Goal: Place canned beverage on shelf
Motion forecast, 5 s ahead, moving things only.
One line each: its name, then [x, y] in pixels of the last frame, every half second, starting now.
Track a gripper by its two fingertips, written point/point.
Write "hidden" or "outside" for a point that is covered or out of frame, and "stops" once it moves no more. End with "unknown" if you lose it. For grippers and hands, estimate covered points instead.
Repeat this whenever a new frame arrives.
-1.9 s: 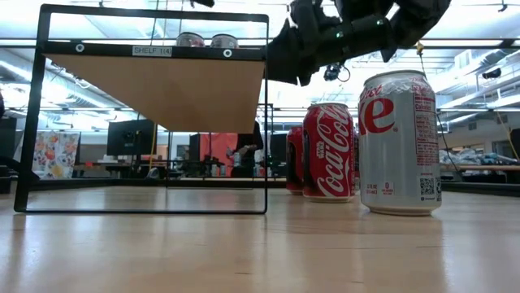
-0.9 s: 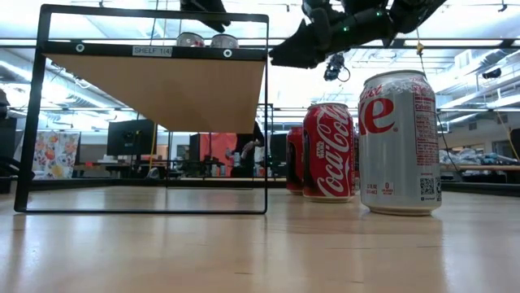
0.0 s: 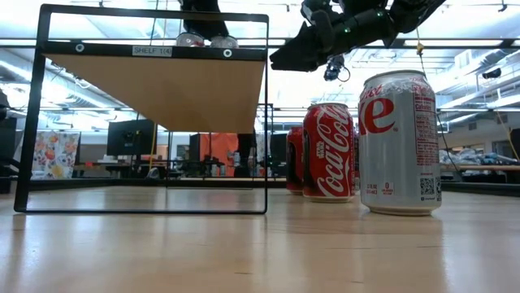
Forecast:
robot's left gripper: [222, 46]/[226, 36] [222, 46]/[226, 35] [226, 30]/[229, 16] [224, 51]/[226, 41] [225, 53]/[227, 43] [229, 54]/[231, 46] [233, 45]/[237, 34] [230, 9]/outside [195, 15]/outside [150, 47]/[154, 44] [152, 70]/[160, 75]

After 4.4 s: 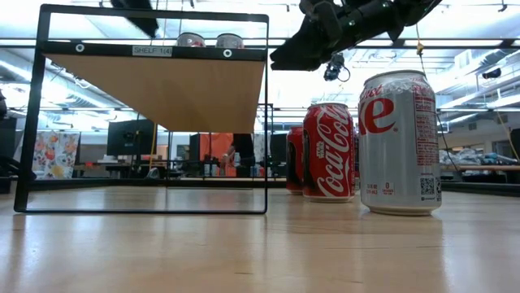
robot's left gripper: [155, 38]/[157, 30] [149, 65]/[157, 72] [150, 81]/[164, 80] [155, 92]/[170, 87] [159, 92]/[174, 86] [163, 91]/[178, 83] [165, 90]/[178, 83] [148, 58]/[159, 51] [124, 45]/[116, 13] [117, 56]/[90, 23] [124, 69]/[97, 47]
robot's right gripper: [270, 56]/[271, 67] [269, 53]/[270, 64] [269, 54]/[270, 65] [269, 54]/[270, 64] [269, 54]/[270, 65] [269, 54]/[270, 65] [269, 54]/[270, 64] [270, 55]/[270, 64] [270, 62]/[273, 67] [276, 70]/[285, 74] [311, 43]/[312, 66]

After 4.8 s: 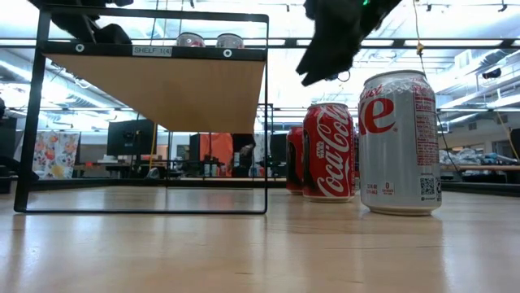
silver Diet Coke can: [400, 143] [400, 143] [400, 143] [400, 146] [397, 148] [398, 149] [403, 149] [407, 148] [408, 148] [397, 147] [383, 147]
robot's left gripper: [119, 70]/[90, 46] [132, 64]/[108, 41] [149, 56]/[131, 35] [147, 58]/[130, 37] stops
robot's right gripper: [298, 70]/[303, 83] [361, 27]/[350, 55] [386, 65]/[372, 79] [408, 97]/[392, 97] [404, 101]/[389, 98] [428, 120]/[411, 110] [408, 96]/[388, 96] [383, 77]/[378, 85] [389, 95]/[388, 104] [402, 127]/[386, 131] [388, 121]/[354, 123]

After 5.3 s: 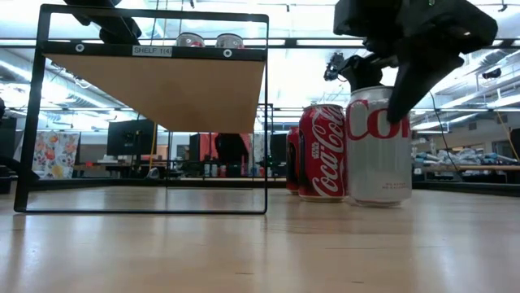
silver Diet Coke can: [379, 147] [373, 148] [367, 149] [363, 150] [361, 150] [360, 151] [357, 153] stops
red Coca-Cola can: [323, 153] [322, 153] [322, 154] [320, 154] [317, 154] [310, 155] [308, 155] stops
robot's right gripper: [389, 120]/[354, 125] [370, 109]/[340, 118] [399, 135]/[370, 128] [396, 123]/[382, 124] [388, 140]/[392, 125] [404, 137]/[402, 128] [378, 158]/[391, 157] [394, 177]/[404, 162] [422, 171]/[424, 166] [401, 129]/[402, 141] [361, 128]/[369, 133]

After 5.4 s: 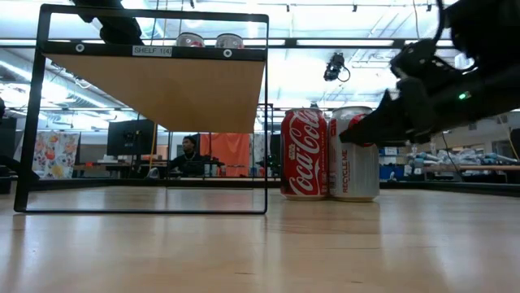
silver Diet Coke can: [354, 154] [336, 116] [317, 78] [299, 40] [243, 50] [221, 54] [221, 54] [217, 54] [204, 57] [192, 58] [187, 59]
robot's left gripper: [148, 57]/[134, 33] [147, 58]/[132, 34] [146, 58]/[131, 34] [154, 63]/[135, 44] [170, 51]/[161, 35] [168, 39]/[151, 21] [166, 40]/[149, 21] [157, 52]/[141, 34] [155, 56]/[144, 40] [157, 56]/[149, 44] [158, 56]/[150, 45]
robot's right gripper: [338, 139]/[350, 144] [335, 141]/[338, 145] [336, 73]/[338, 89] [282, 21]/[284, 44] [216, 36]/[222, 53] [204, 46]/[213, 63] [230, 14]/[237, 29] [238, 42]/[243, 59] [211, 56]/[220, 72] [205, 55]/[217, 72] [195, 58]/[208, 74]

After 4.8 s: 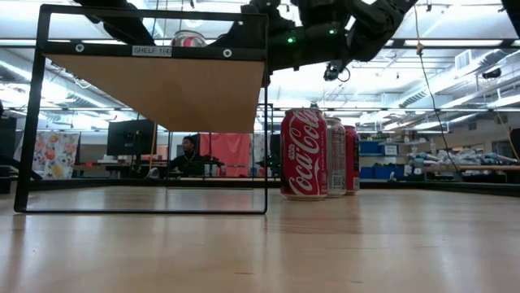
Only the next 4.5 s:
red Coca-Cola can: [305, 155] [305, 155] [305, 155] [305, 155] [305, 155] [305, 155] [305, 155] [301, 155] [294, 155] [294, 155]
robot's left gripper: [160, 54]/[151, 43] [160, 54]/[152, 42] [165, 45]/[152, 27] [196, 50]/[196, 30] [198, 59]/[209, 48] [199, 57]/[205, 45] [198, 24]/[194, 6] [187, 16]/outside [182, 12]/outside [181, 14]/outside
robot's right gripper: [197, 55]/[210, 72] [196, 60]/[210, 76] [196, 55]/[207, 74] [223, 62]/[237, 72] [254, 71]/[265, 77] [294, 84]/[301, 88] [321, 83]/[324, 91] [325, 128]/[331, 125] [314, 142]/[316, 139] [322, 97]/[337, 93]

